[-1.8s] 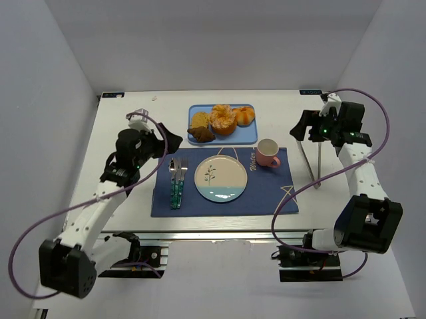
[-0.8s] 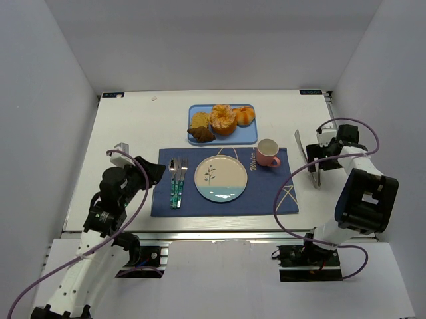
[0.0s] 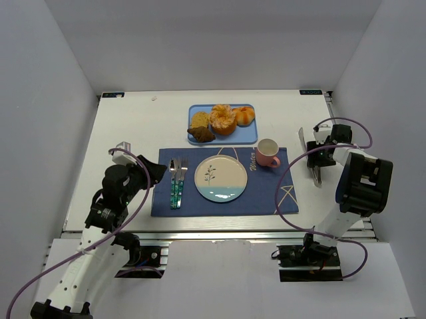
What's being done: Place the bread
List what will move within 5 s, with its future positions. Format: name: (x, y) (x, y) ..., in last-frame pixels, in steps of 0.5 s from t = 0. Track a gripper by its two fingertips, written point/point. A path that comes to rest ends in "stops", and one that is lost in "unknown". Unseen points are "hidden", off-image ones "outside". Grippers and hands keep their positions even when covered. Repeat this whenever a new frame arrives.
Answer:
metal tongs: (313, 157) (307, 123) (289, 109) (271, 110) (270, 116) (266, 119) (263, 119) (262, 118) (261, 115) (263, 113) (264, 112)
round striped bread roll: (243, 116) (243, 116) (243, 116) (243, 116) (243, 116) (243, 116) (243, 116) (242, 115) (243, 113) (242, 105) (240, 97)
robot's right gripper: (309, 165)/(321, 164) (312, 149)/(313, 149) (282, 115)/(288, 114) (269, 117)/(276, 112) (275, 122)/(280, 115) (272, 127)/(276, 117) (272, 125)/(276, 115) (269, 127)/(272, 118) (270, 123)/(271, 119) (272, 115)/(274, 111) (276, 118)/(278, 114)

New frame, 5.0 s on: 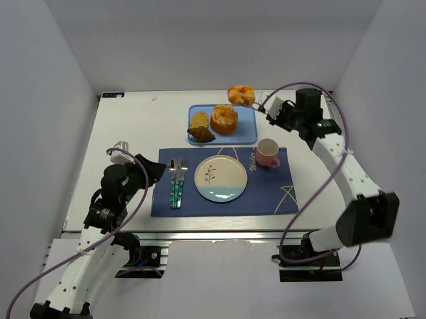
metal tongs: (264, 110) (250, 164) (246, 183) (252, 155) (260, 124) (258, 120) (256, 118) (255, 114) (253, 131) (250, 163) (251, 161)
round striped bread roll: (241, 95) (220, 160) (214, 183) stops
tall sugar-topped bread: (224, 119) (224, 119) (224, 119) (224, 119) (224, 119) (224, 119) (226, 116) (224, 111) (214, 131) (211, 165) (214, 162)
robot's right gripper: (276, 118)/(278, 114) (260, 178)/(260, 173) (259, 189)/(259, 176) (255, 166)/(257, 160) (266, 122)/(272, 123) (258, 123)/(265, 126) (252, 127)/(254, 128) (262, 107)/(265, 108) (255, 146)/(257, 144) (255, 169)/(256, 168) (253, 169)/(258, 168)

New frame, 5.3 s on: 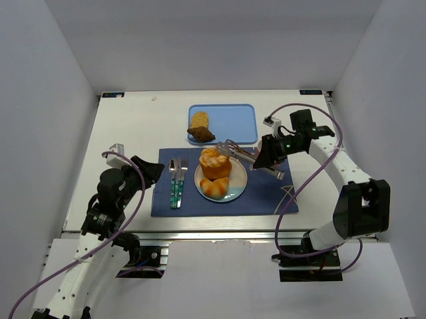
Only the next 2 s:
metal tongs: (250, 159) (266, 140) (305, 129) (315, 152) (314, 158)
robot's right gripper: (253, 166)/(258, 164) (261, 148)/(263, 147) (311, 131)/(314, 132) (312, 163)/(319, 164) (311, 162)/(331, 163)

